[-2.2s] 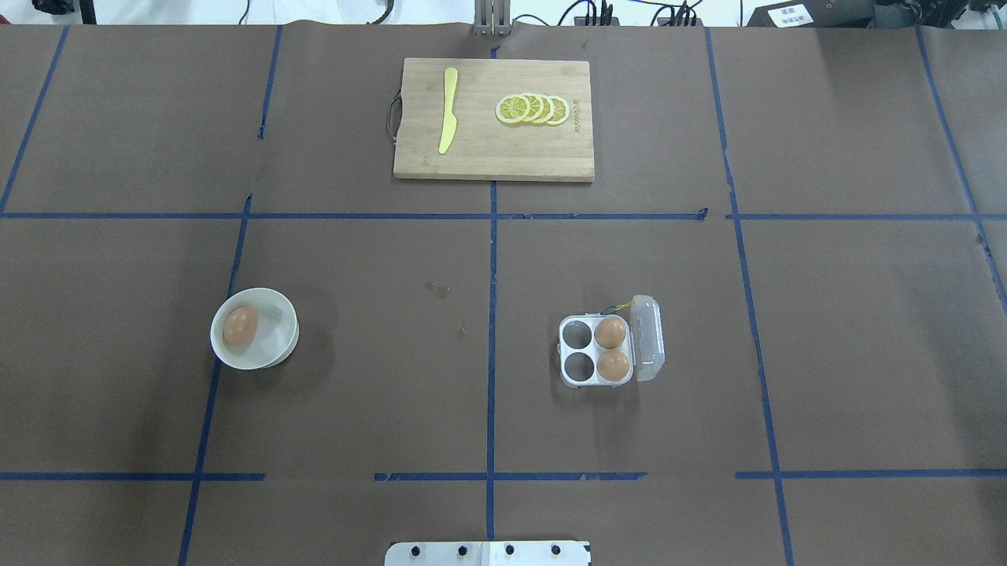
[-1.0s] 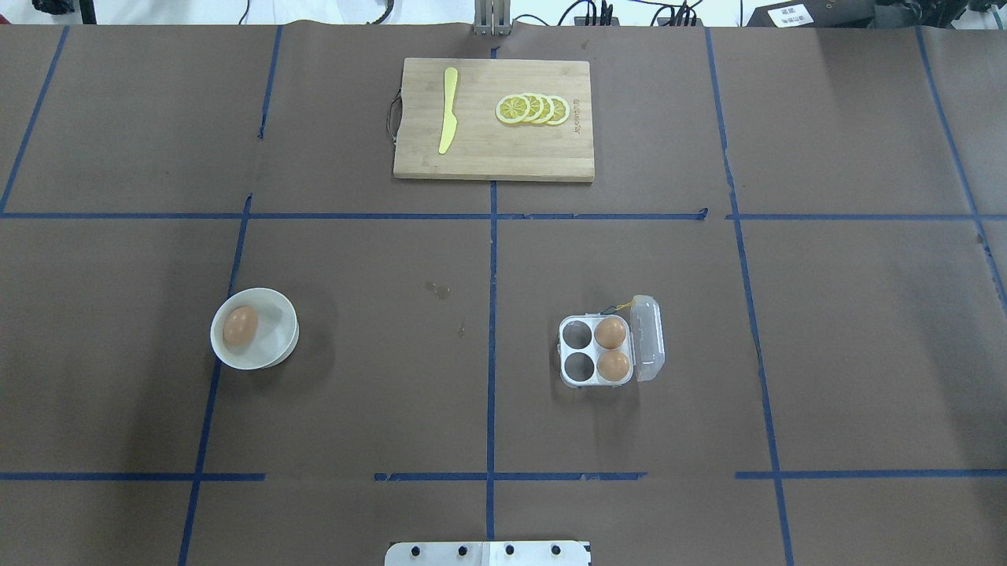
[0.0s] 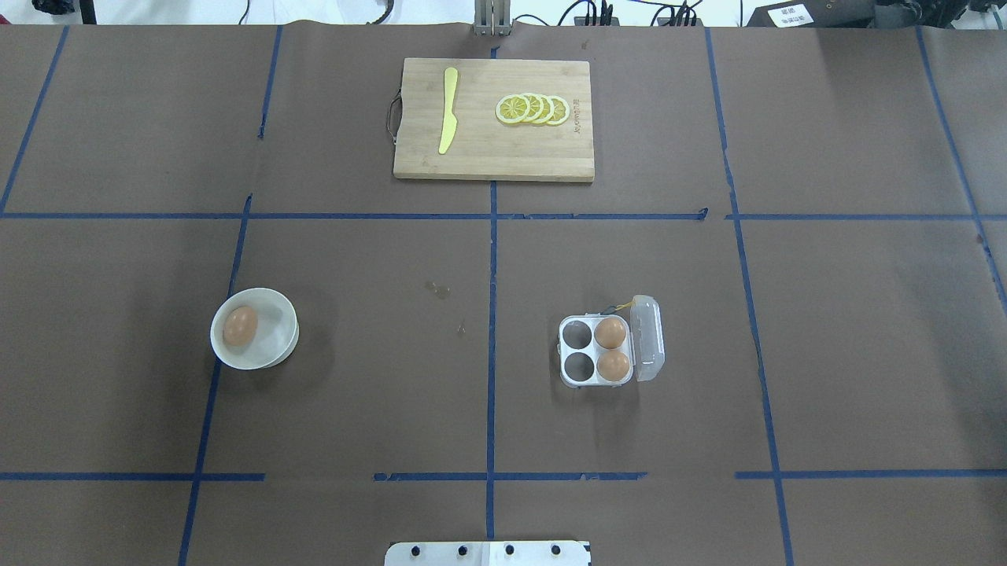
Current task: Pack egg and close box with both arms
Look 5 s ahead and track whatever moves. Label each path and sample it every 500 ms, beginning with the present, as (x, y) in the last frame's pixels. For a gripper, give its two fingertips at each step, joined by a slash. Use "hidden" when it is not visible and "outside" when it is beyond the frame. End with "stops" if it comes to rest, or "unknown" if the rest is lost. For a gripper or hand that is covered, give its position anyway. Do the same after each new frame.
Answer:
robot's left gripper: outside outside/(6, 149) (80, 170)/(128, 195) (155, 240)/(206, 251) (208, 300)/(253, 305) (218, 312)/(262, 318) (229, 315)/(272, 321) (230, 319)/(274, 325) (232, 324)/(275, 330) (237, 323)/(279, 330) (240, 322)/(281, 328)

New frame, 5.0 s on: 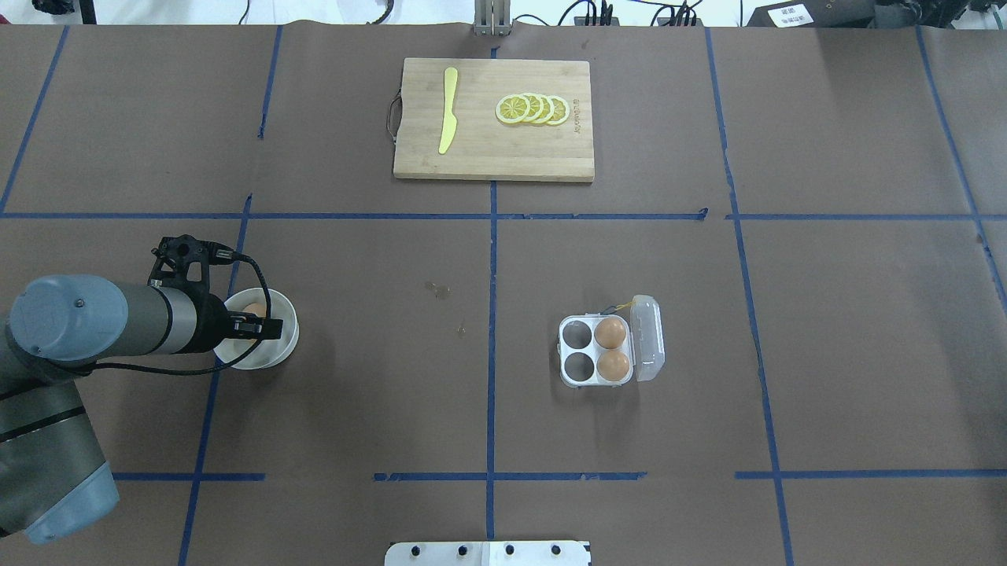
brown egg: (252, 319) (253, 320) (255, 321) (256, 310) (257, 296) (304, 281) (380, 263) (456, 253) (536, 295) (565, 327) (585, 334)
robot's left gripper: (240, 322)/(281, 328) (240, 322)/(279, 328) (243, 323)/(278, 328) (250, 321)/(277, 325) (251, 307)/(278, 311) (272, 276)/(300, 280) (365, 246)/(392, 252) (452, 253)/(474, 269) (532, 288)/(551, 314) (564, 315)/(581, 342) (580, 322)/(597, 348)

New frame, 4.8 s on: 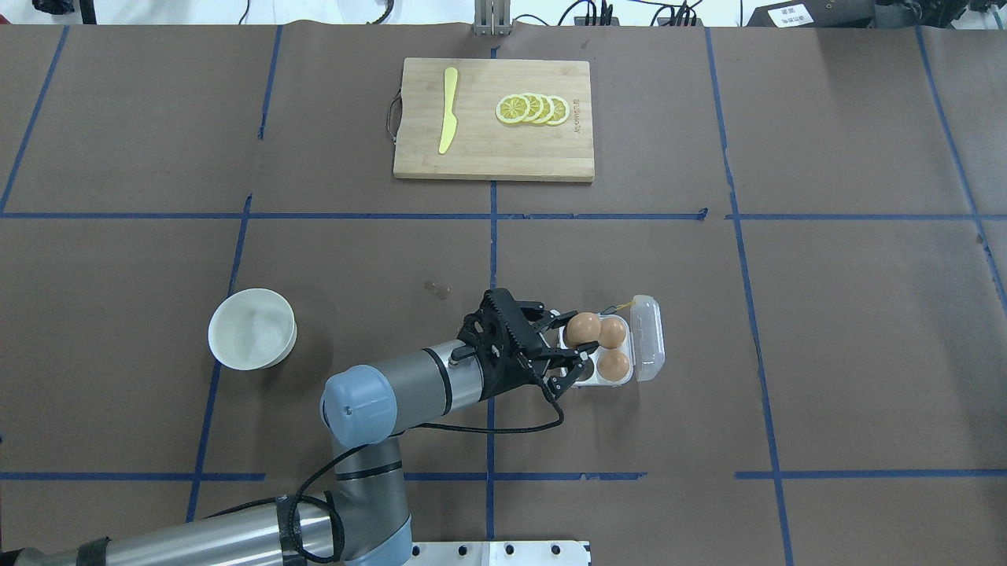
brown egg: (582, 330) (589, 340) (591, 348) (587, 354) (583, 360) stops
robot's left gripper: (578, 319)/(596, 346) (585, 330)/(603, 356) (588, 337)/(605, 364) (588, 337)/(606, 364) (588, 335)/(608, 365) (589, 335)/(610, 367) (591, 317)/(629, 370) (573, 286)/(615, 340) (418, 196)/(468, 238) (154, 81)/(213, 125) outside

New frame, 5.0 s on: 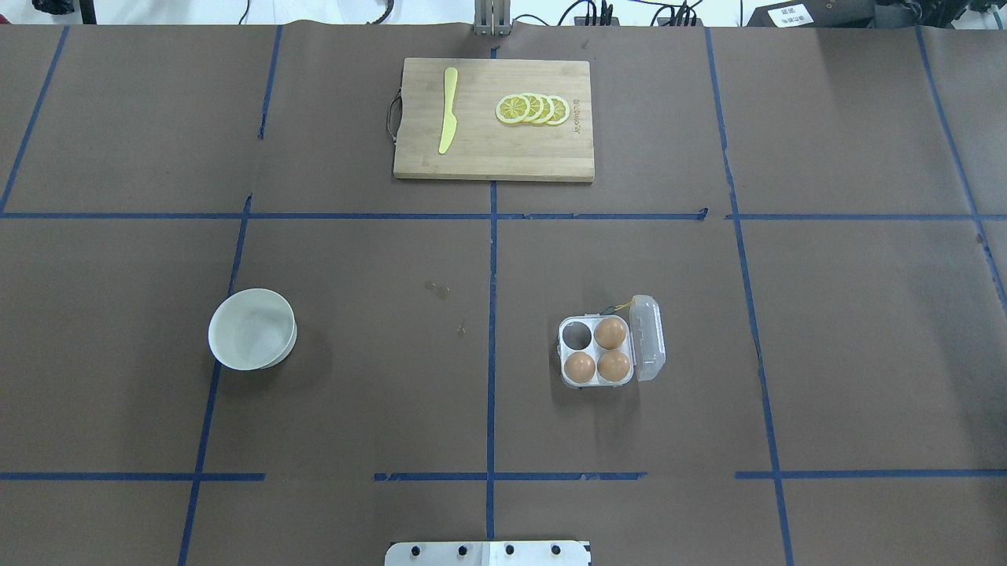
robot's right gripper: outside outside (894, 277)/(951, 281) (758, 310)/(813, 317) (625, 331)/(679, 339) (564, 319)/(619, 332) (614, 302)/(675, 312) (732, 294)/(796, 286) (950, 268)/outside outside outside

